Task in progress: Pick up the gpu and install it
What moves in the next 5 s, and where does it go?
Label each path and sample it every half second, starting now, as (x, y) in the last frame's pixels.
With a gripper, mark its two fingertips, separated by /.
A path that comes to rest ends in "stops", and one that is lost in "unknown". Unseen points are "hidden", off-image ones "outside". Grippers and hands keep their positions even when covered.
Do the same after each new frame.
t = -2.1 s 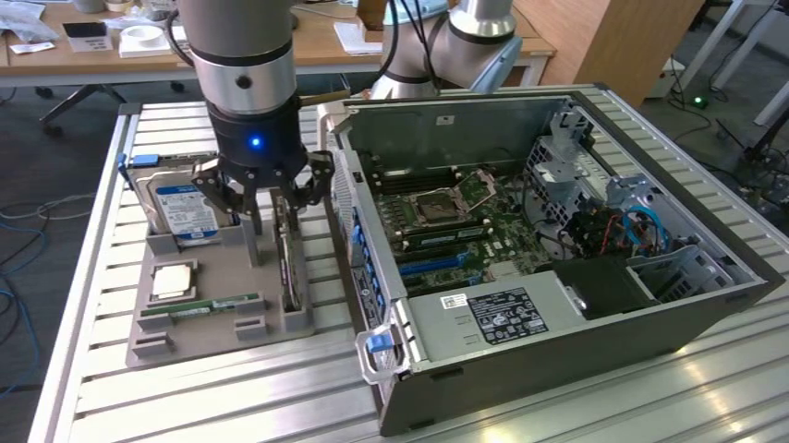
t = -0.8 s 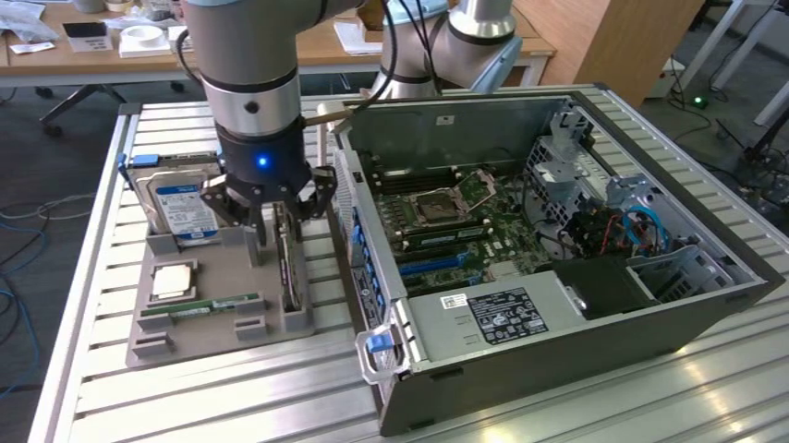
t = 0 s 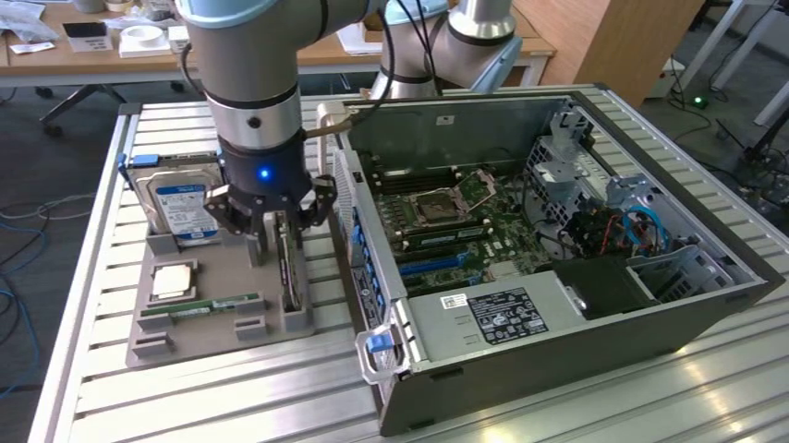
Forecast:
black two-finger gripper: (264, 250)/(300, 246) (265, 253)/(300, 249) (265, 256)/(300, 253) (266, 260)/(301, 256) (266, 261)/(301, 258) stops

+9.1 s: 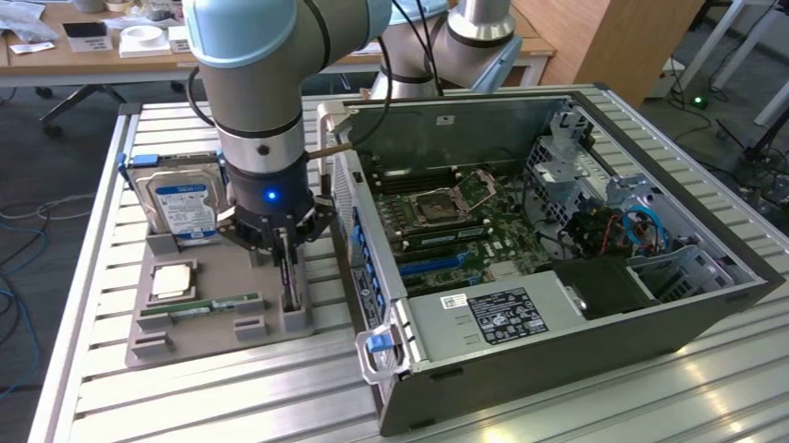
graphics card: (287, 267) (287, 266) (287, 265) (287, 265) (286, 261) (285, 256) (284, 249) (283, 241) (282, 232) (281, 224) (280, 217)
black two-finger gripper: (279, 265)/(295, 262) (278, 263)/(294, 261) (278, 262)/(294, 260) (277, 261)/(294, 259) (277, 257)/(293, 254) (276, 252)/(292, 249) (274, 245)/(291, 243) (273, 237)/(291, 234) (272, 228)/(290, 226) (271, 220)/(290, 218) (270, 213)/(289, 211)

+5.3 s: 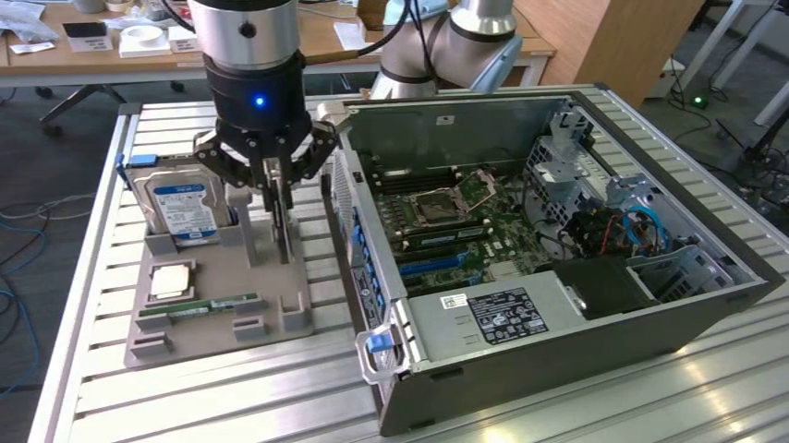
graphics card: (280, 213) (279, 205) (278, 197) (277, 189) (276, 181) (275, 174) (274, 167) (274, 163) stops
black two-finger gripper: (269, 209)/(288, 207) (268, 201)/(288, 199) (267, 193)/(287, 191) (266, 185)/(286, 183) (265, 178)/(286, 176) (264, 171)/(285, 169) (262, 164)/(284, 162) (261, 159)/(284, 157) stops

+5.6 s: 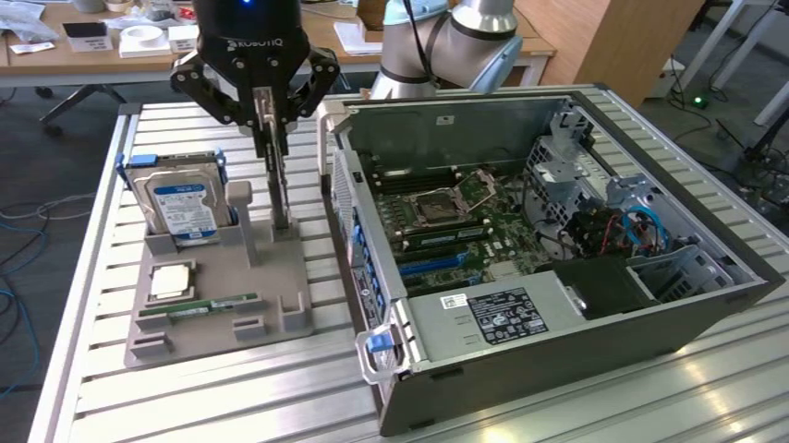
graphics card: (274, 159) (278, 158) (286, 157) (298, 156) (311, 155) (323, 155) (335, 154) (348, 153) (360, 152) (371, 152) (383, 151)
black two-finger gripper: (261, 155)/(284, 153) (266, 155)/(288, 153) (274, 155)/(296, 152) (286, 153)/(308, 151) (299, 152)/(320, 150) (312, 151)/(332, 149) (324, 150)/(344, 148) (337, 149)/(356, 147) (348, 148)/(368, 146) (359, 148)/(379, 145) (370, 147)/(390, 145)

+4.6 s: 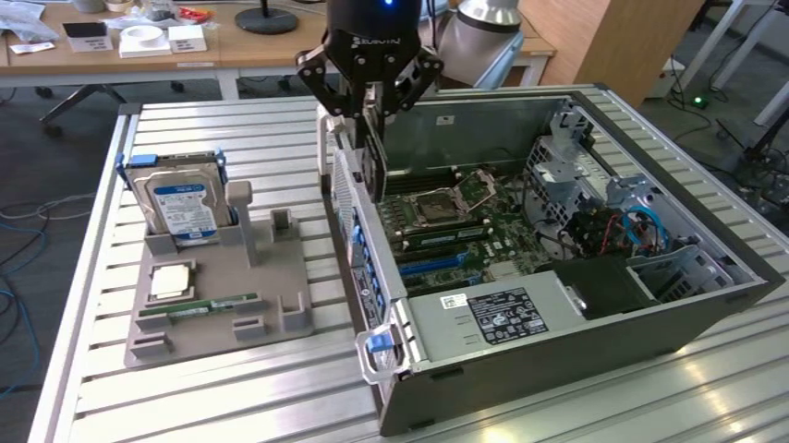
graphics card: (374, 151) (385, 151) (397, 151) (408, 150) (419, 149) (429, 148) (440, 147) (451, 146) (463, 146) (475, 145) (486, 145)
black two-finger gripper: (361, 148)/(381, 145) (373, 147)/(392, 144) (384, 146)/(403, 144) (396, 145)/(414, 143) (406, 144)/(425, 141) (416, 143)/(436, 140) (427, 142)/(446, 140) (438, 141)/(456, 139) (449, 141)/(468, 138) (461, 140)/(480, 138) (472, 140)/(490, 137)

